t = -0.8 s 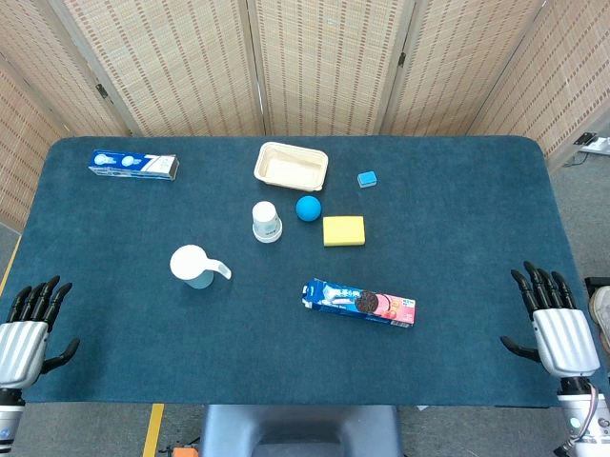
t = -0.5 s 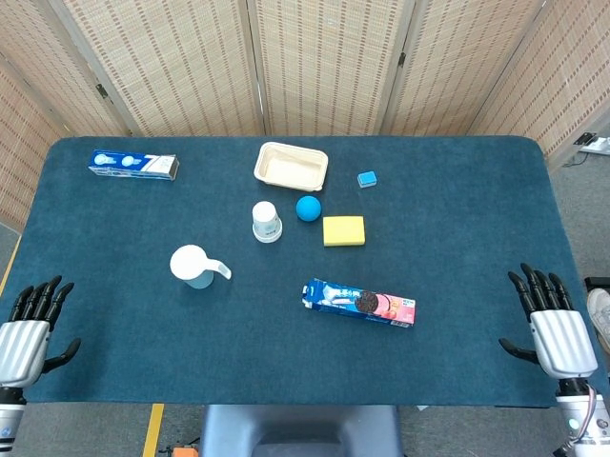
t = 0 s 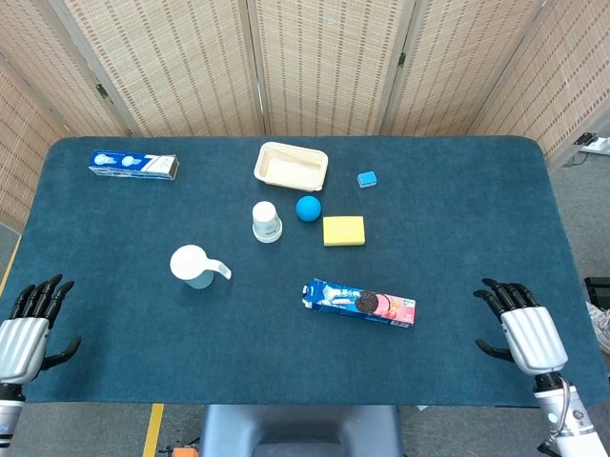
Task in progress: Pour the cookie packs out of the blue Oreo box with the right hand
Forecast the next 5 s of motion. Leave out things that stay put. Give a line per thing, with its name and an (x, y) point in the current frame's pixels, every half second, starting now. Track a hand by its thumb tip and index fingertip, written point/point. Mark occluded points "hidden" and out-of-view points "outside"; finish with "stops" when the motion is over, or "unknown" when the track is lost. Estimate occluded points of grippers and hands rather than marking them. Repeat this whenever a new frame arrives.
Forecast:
blue and pink Oreo box: (359, 303) (359, 303) (359, 303) (359, 303) (364, 301) (375, 296) (405, 290) (447, 287) (475, 282) (458, 277) (399, 267)
left robot hand: (79, 338)/(73, 282) (80, 337)/(74, 281) (82, 336)/(79, 280) (82, 338)/(78, 282) (82, 338)/(78, 282) (80, 336)/(76, 280) (78, 333)/(75, 277) (82, 333)/(79, 278) (86, 333)/(84, 278) stops
right robot hand: (477, 341)/(475, 293) (445, 339)/(442, 301) (419, 329)/(421, 292) (405, 327)/(405, 289) (409, 324)/(409, 291) (420, 316)/(418, 285) (449, 305)/(443, 272) (483, 301)/(477, 267) (509, 301)/(508, 264) (498, 299)/(500, 262) (442, 289)/(445, 256)

